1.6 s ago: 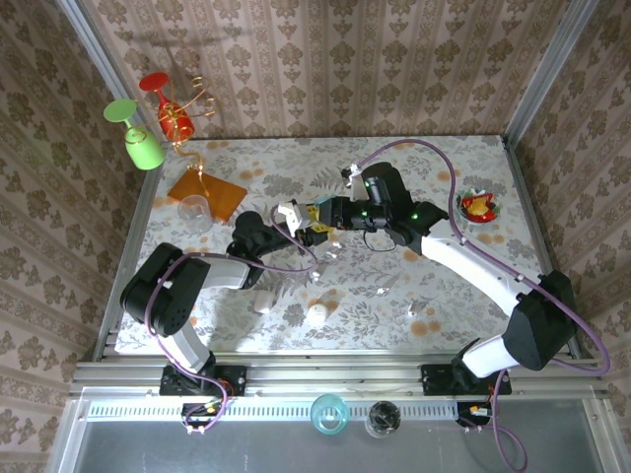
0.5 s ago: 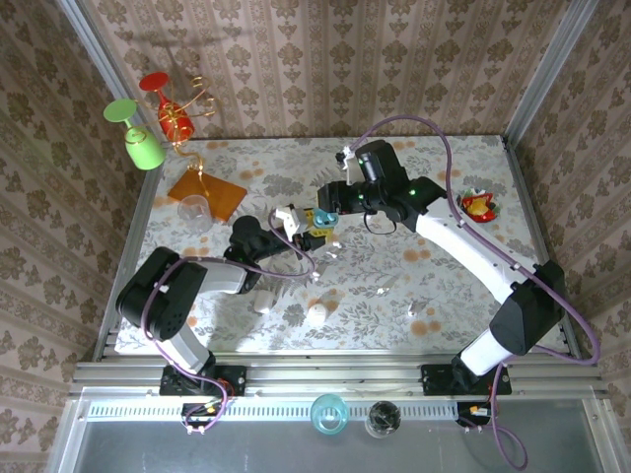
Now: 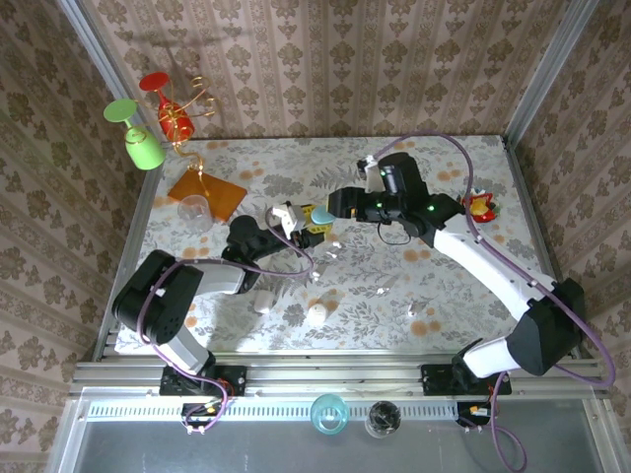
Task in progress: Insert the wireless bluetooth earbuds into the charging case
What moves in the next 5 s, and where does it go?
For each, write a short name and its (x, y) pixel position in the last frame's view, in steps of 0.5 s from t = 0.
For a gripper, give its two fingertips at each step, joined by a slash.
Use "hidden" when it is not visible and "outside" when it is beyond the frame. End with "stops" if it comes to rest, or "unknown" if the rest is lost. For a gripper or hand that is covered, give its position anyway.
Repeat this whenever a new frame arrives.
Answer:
blue charging case: (322, 215) (321, 211) (319, 208) (348, 216) (376, 228) (390, 241) (395, 246) stops
robot's left gripper: (326, 213)/(331, 223) (324, 208)/(329, 219) (324, 206)/(329, 216) (301, 201)/(318, 230) (292, 215)/(310, 244) (274, 216)/(299, 239) (242, 221)/(276, 231) (242, 245)/(274, 254) (249, 254)/(273, 259) (254, 258)/(271, 261) (264, 256)/(275, 259)
robot's right gripper: (328, 203)/(345, 206) (323, 203)/(332, 210) (321, 204)/(324, 208) (343, 205)/(346, 209) (389, 232)/(394, 237) (397, 234)/(411, 246) (406, 220)/(425, 231) (389, 226)/(408, 236) (385, 228)/(404, 237) stops

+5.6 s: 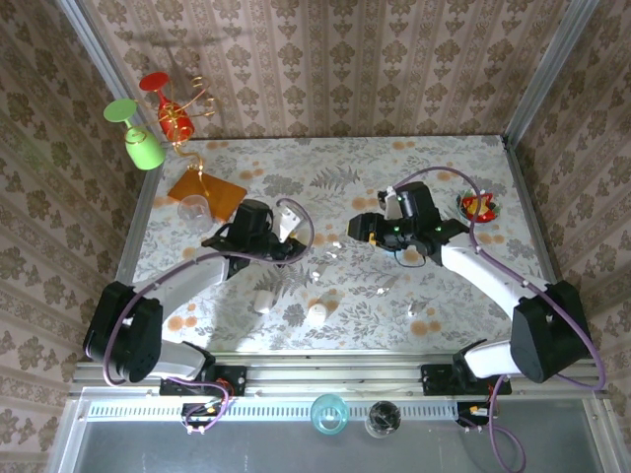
white oval charging case: (294, 239) (307, 242) (312, 242) (319, 223) (322, 205) (316, 200) (311, 203) (309, 204) (309, 206) (309, 210) (310, 216)
robot's left gripper: (298, 239)/(305, 246) (313, 241)/(319, 251) (313, 240)/(319, 250) (305, 227)/(321, 253) (296, 204)/(315, 226) (309, 193)/(322, 219) (314, 200)/(323, 221) (314, 200)/(321, 217) (314, 201)/(319, 214) (313, 210)/(318, 222) (315, 214)/(319, 226)
robot's right gripper: (348, 230)/(364, 236) (325, 237)/(340, 242) (319, 240)/(326, 243) (324, 228)/(328, 231) (330, 200)/(331, 205) (325, 198)/(324, 203) (320, 201)/(319, 206) (317, 203)/(317, 209) (316, 204)/(316, 209) (327, 202)/(332, 213) (322, 229)/(341, 215)

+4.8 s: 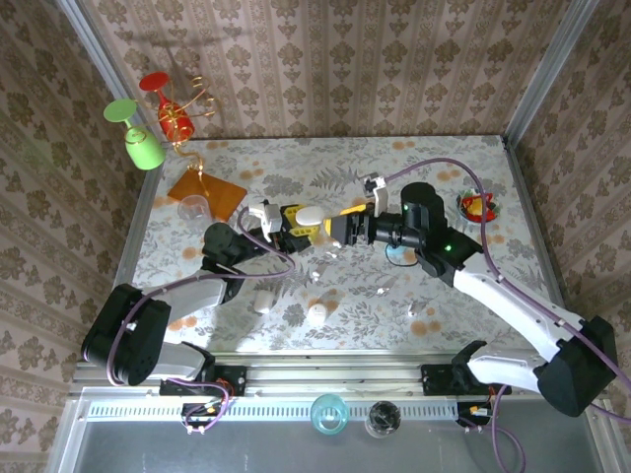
white oval charging case: (310, 216) (310, 217) (308, 217) (306, 214) (301, 211) (297, 210) (299, 213) (306, 217) stops
robot's right gripper: (326, 221)/(341, 214) (321, 224)/(341, 209) (321, 211)/(342, 199) (319, 207)/(340, 198) (358, 206)/(378, 205) (364, 244)/(379, 249) (330, 229)/(345, 233) (325, 236)/(337, 238) (329, 244)/(338, 246) (332, 246)/(337, 247) (336, 248)/(340, 249)

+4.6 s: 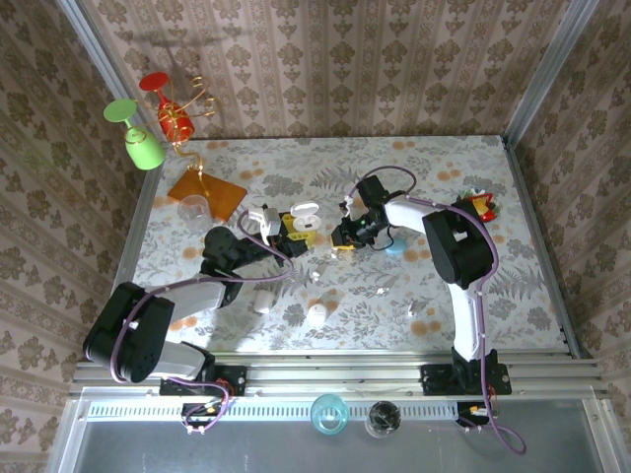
white oval charging case: (307, 218) (306, 217) (305, 216) (307, 219) (310, 224) (312, 227) (312, 228) (303, 220) (290, 213) (279, 210) (280, 211)
first white earbud: (335, 247) hidden hidden hidden hidden (318, 229) (316, 231) (306, 225) (294, 218) (284, 214) (285, 215)
robot's left gripper: (311, 220)/(315, 231) (311, 220)/(316, 231) (309, 219)/(314, 230) (311, 222)/(315, 232) (316, 229)/(319, 240) (318, 232)/(320, 243) (318, 232)/(320, 243) (316, 229)/(319, 240) (287, 214)/(293, 223) stops
robot's right gripper: (332, 246)/(337, 247) (340, 246)/(344, 246) (365, 237)/(371, 237) (369, 230)/(374, 230) (340, 221)/(344, 219) (319, 227)/(322, 225) (320, 231)/(323, 228) (322, 233)/(333, 223) (328, 243)/(341, 241) (312, 263)/(324, 264) (308, 268)/(319, 269)

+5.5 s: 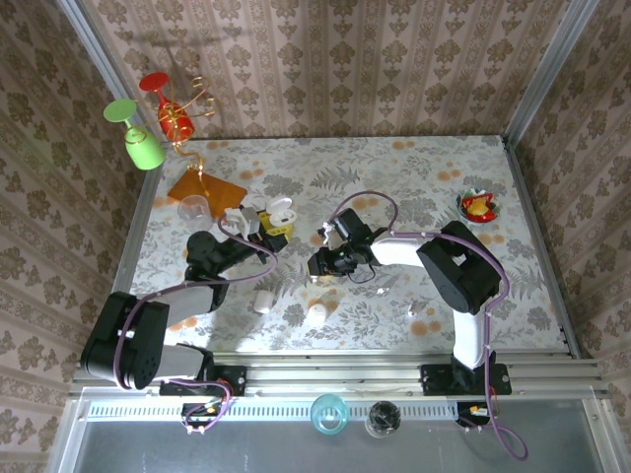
white oval charging case: (281, 212) (281, 212) (281, 212) (286, 214) (297, 221) (309, 227) (313, 229) (314, 231) (313, 229) (313, 228) (314, 234)
first white earbud: (286, 217) (286, 217) (286, 217) (291, 219) (302, 224) (313, 230) hidden hidden hidden hidden (318, 238)
second white earbud: (314, 277) (313, 279) (313, 280) (313, 280) hidden hidden hidden hidden hidden hidden (310, 238)
robot's left gripper: (285, 215)/(292, 224) (286, 215)/(292, 225) (286, 215)/(292, 225) (286, 213)/(292, 223) (300, 221)/(308, 231) (312, 227)/(319, 238) (317, 228)/(324, 239) (317, 228)/(324, 239) (316, 226)/(323, 237) (314, 225)/(322, 235) (315, 230)/(323, 241)
robot's right gripper: (309, 272)/(317, 272) (311, 273)/(316, 273) (311, 277)/(316, 277) (319, 272)/(324, 272) (330, 243)/(335, 242) (320, 231)/(325, 230) (315, 232)/(320, 231) (312, 231)/(317, 230) (309, 231)/(316, 230) (314, 234)/(327, 230) (311, 217)/(323, 214)

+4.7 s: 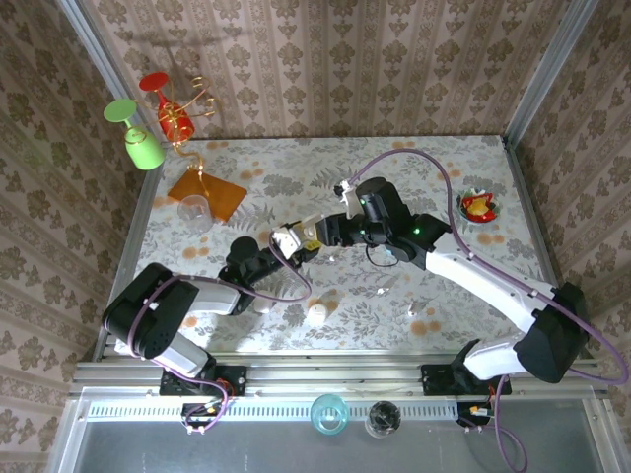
white oval charging case: (313, 229) (314, 237) (313, 235) (313, 229) (312, 220) (311, 218) (313, 221) (320, 224) (348, 226) (334, 222) (321, 221)
robot's left gripper: (314, 227)/(322, 237) (316, 233)/(322, 244) (314, 231)/(321, 242) (314, 226)/(321, 237) (315, 218)/(322, 228) (313, 216)/(321, 226) (317, 220)/(323, 231) (314, 216)/(325, 234) (303, 215)/(321, 244) (294, 231)/(314, 261) (288, 239)/(309, 266)
robot's right gripper: (316, 229)/(330, 225) (308, 217)/(319, 214) (312, 224)/(323, 222) (325, 222)/(338, 227) (316, 219)/(320, 225) (315, 217)/(318, 222) (313, 214)/(317, 223) (316, 216)/(318, 221) (351, 216)/(356, 221) (338, 214)/(344, 217) (317, 213)/(325, 216)

